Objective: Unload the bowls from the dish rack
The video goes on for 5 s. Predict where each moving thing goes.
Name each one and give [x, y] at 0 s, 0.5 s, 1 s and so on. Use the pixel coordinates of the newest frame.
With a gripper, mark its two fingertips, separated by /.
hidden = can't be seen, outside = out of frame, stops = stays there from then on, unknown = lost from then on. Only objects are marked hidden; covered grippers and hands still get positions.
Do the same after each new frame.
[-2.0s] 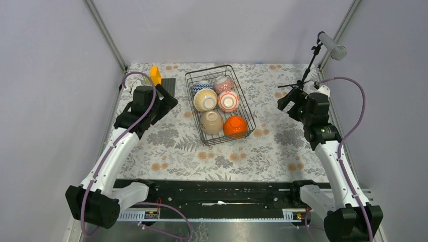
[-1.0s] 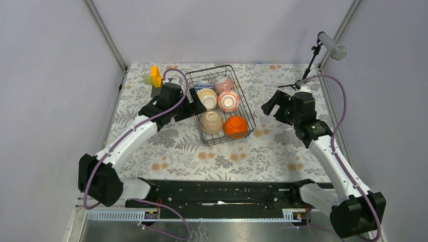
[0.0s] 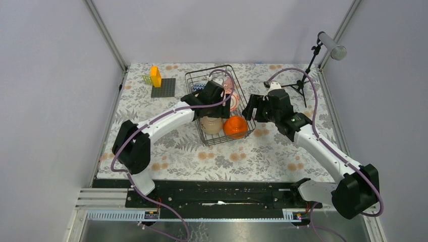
robot's left gripper: [213, 113]/[229, 114] [227, 118]/[233, 118] [231, 119]/[231, 119] [227, 119]/[227, 119] [221, 113]/[222, 113] [181, 102]/[196, 96] [175, 82]/[193, 79] [190, 84]/[205, 83] [193, 90]/[207, 90] [194, 94]/[209, 94] [196, 97]/[209, 98]
robot's right gripper: [243, 112]/[257, 113] [247, 113]/[263, 114] [249, 115]/[265, 115] [242, 118]/[257, 119] [237, 113]/[252, 113] [228, 108]/[246, 106] [220, 96]/[237, 93] [223, 103]/[239, 100] [225, 106]/[242, 101] stops

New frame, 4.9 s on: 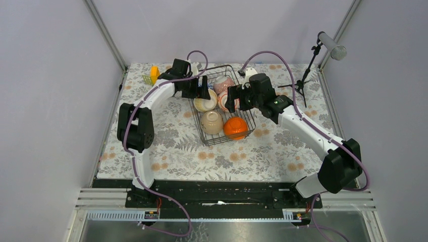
robot's left gripper: [196, 98]/[210, 98] [196, 97]/[210, 98] [195, 99]/[209, 101] [196, 100]/[207, 102] [197, 100]/[207, 102] [197, 100]/[208, 101] [200, 99]/[209, 98] [206, 95]/[213, 95] [203, 97]/[213, 96] [204, 98]/[214, 100] [206, 100]/[212, 102]

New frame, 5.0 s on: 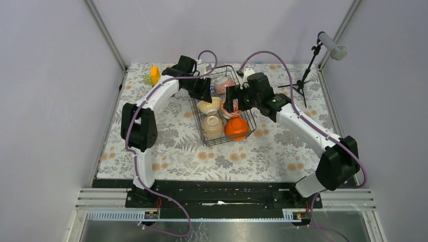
yellow dotted bowl: [209, 106] [209, 107] [208, 107] [207, 108] [212, 102] [216, 97] [189, 93] [170, 102] [154, 115] [153, 119] [153, 119]
robot's left gripper: [206, 100]/[212, 102] [212, 101]/[215, 101] [215, 101]/[216, 101] [215, 100]/[215, 100] [213, 95]/[214, 95] [218, 85]/[218, 85] [198, 76]/[198, 76] [154, 97]/[155, 97] [151, 102]/[152, 102] [152, 107]/[152, 106] [151, 107]/[159, 102]
robot's right gripper: [224, 106]/[241, 102] [224, 107]/[240, 103] [224, 108]/[240, 103] [224, 108]/[240, 103] [224, 107]/[241, 103] [226, 104]/[243, 100] [231, 107]/[248, 102] [235, 108]/[252, 103] [236, 111]/[253, 106] [237, 113]/[254, 109] [233, 114]/[250, 109]

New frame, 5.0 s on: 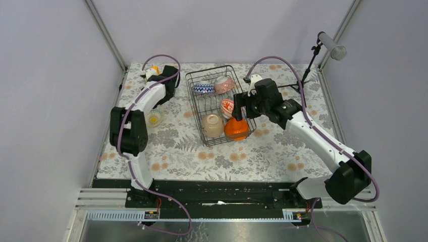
red and white patterned bowl: [231, 108] [231, 108] [231, 109] [231, 110] [231, 110] [229, 106] [233, 99] [266, 104] hidden [278, 120] [278, 119]
robot's left gripper: [151, 106]/[160, 100] [168, 110]/[184, 101] [180, 114]/[193, 105] [182, 114]/[195, 106] [182, 113]/[195, 106] [183, 113]/[195, 106] [183, 113]/[195, 106] [185, 113]/[199, 107] [183, 115]/[197, 109] [188, 116]/[199, 111] [189, 116]/[198, 112]
robot's right gripper: [233, 114]/[249, 109] [225, 110]/[236, 106] [221, 111]/[228, 108] [222, 108]/[224, 106] [223, 108]/[223, 108] [219, 104]/[219, 104] [224, 92]/[224, 92] [258, 104]/[258, 104] [268, 110]/[268, 110] [268, 114]/[270, 114] [261, 111]/[272, 110]

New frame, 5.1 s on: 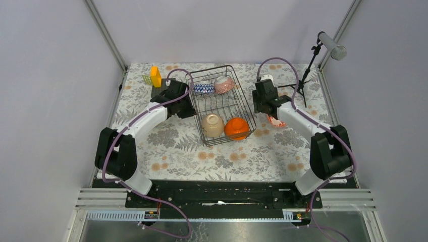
beige bowl: [212, 126] [212, 126] [212, 129] [212, 134] stops
orange bowl: [236, 129] [236, 130] [236, 133] [236, 139] stops
wire dish rack: [220, 105] [220, 105] [220, 109] [221, 114] stops
robot's left gripper: [193, 114]/[196, 113] [195, 115]/[195, 114] [194, 119]/[194, 119] [194, 122]/[195, 122] [192, 122]/[203, 120] [181, 119]/[196, 113] [177, 118]/[192, 112] [176, 120]/[191, 114] stops
robot's right gripper: [259, 108]/[271, 106] [245, 93]/[261, 92] [223, 86]/[238, 89] [210, 94]/[223, 84] [211, 105]/[217, 88] [209, 101]/[211, 83] [209, 105]/[209, 87] [207, 104]/[208, 87] [207, 102]/[207, 89] [206, 101]/[207, 88] [205, 94]/[206, 80]

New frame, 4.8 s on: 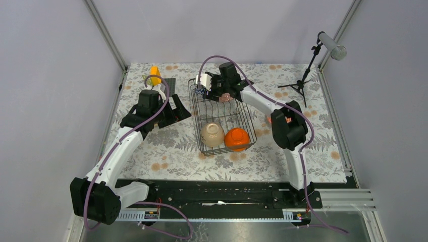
blue zigzag bowl with red interior: [204, 90] [203, 86] [208, 90] [229, 118] [229, 118] [229, 118] [228, 118] [227, 115] [225, 108] [223, 102] [223, 102]
robot's left gripper: [174, 120]/[190, 114] [174, 120]/[189, 114] [175, 116]/[190, 109] [178, 116]/[192, 109] [178, 118]/[193, 111] [181, 116]/[195, 110] [180, 117]/[194, 111] [180, 117]/[194, 111] [195, 111]/[208, 105] [206, 108]/[217, 105] [211, 108]/[212, 108]
robot's right gripper: [206, 96]/[207, 83] [204, 90]/[207, 77] [207, 89]/[216, 79] [211, 92]/[217, 90] [222, 104]/[234, 103] [233, 109]/[244, 114] [235, 118]/[243, 123] [239, 120]/[239, 120] [238, 111]/[238, 111] [235, 105]/[235, 105] [233, 106]/[235, 106]

